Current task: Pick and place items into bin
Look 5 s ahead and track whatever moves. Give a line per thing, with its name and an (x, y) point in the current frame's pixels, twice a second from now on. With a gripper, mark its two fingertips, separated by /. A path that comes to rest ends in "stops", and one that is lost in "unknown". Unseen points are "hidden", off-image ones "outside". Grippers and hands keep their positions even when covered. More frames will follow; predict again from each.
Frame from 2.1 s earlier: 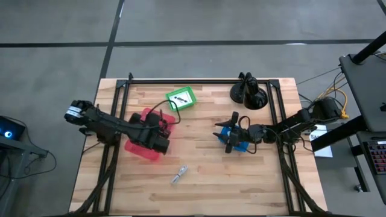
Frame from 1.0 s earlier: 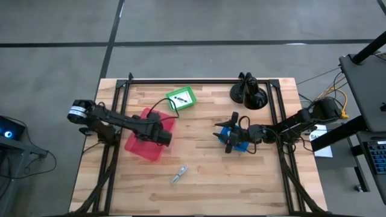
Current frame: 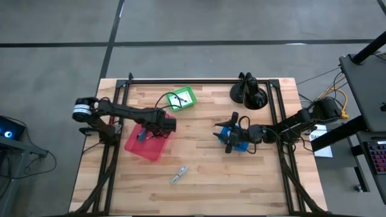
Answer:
robot's left gripper: (156, 126)/(156, 126) (155, 125)/(156, 126) (154, 125)/(157, 127) (160, 123)/(162, 126) (179, 123)/(181, 126) (195, 135)/(197, 143) (192, 153)/(194, 161) (188, 162)/(190, 171) (185, 168)/(188, 176) (182, 172)/(186, 180) (179, 170)/(183, 177)

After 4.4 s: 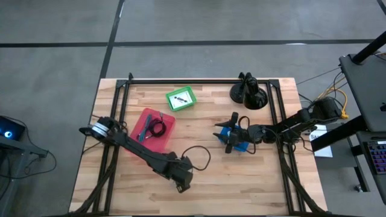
robot's left gripper: (182, 172)/(186, 180) (179, 170)/(183, 177) (177, 169)/(181, 176) (178, 174)/(178, 175) (185, 169)/(186, 170) (183, 143)/(183, 144) (163, 136)/(164, 137) (151, 142)/(152, 142) (149, 138)/(154, 142) (174, 131)/(177, 137) (188, 126)/(187, 132)

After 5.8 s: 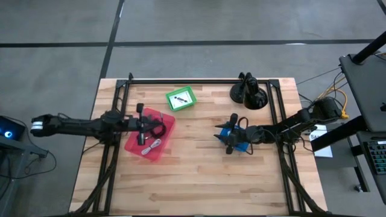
robot's left gripper: (160, 123)/(160, 123) (156, 126)/(156, 126) (154, 128)/(154, 128) stops
robot's right gripper: (213, 134)/(214, 127) (212, 139)/(212, 131) (213, 140)/(213, 134) (231, 138)/(231, 138) (238, 133)/(238, 133) (240, 123)/(240, 123) (246, 126)/(246, 126) stops

